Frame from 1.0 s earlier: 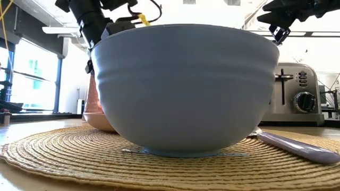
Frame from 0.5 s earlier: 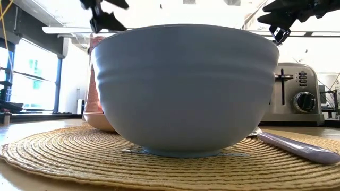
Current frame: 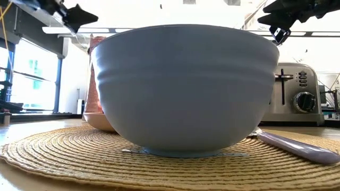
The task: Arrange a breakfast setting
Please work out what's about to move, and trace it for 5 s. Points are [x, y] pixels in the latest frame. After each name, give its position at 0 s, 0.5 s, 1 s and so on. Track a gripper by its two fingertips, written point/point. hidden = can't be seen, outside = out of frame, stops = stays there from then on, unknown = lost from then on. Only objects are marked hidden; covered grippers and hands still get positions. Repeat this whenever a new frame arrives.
robot's left gripper: [99, 19]/outside [82, 25]/[60, 4] [84, 39]/[61, 21] [85, 51]/[65, 32] stops
robot's right gripper: [263, 17]/[259, 24] [263, 17]/[259, 24] [263, 17]/[259, 24] [263, 17]/[259, 24] [263, 17]/[259, 24] [271, 5]/[266, 13] [267, 36]/[263, 42] [266, 51]/[262, 55] stops

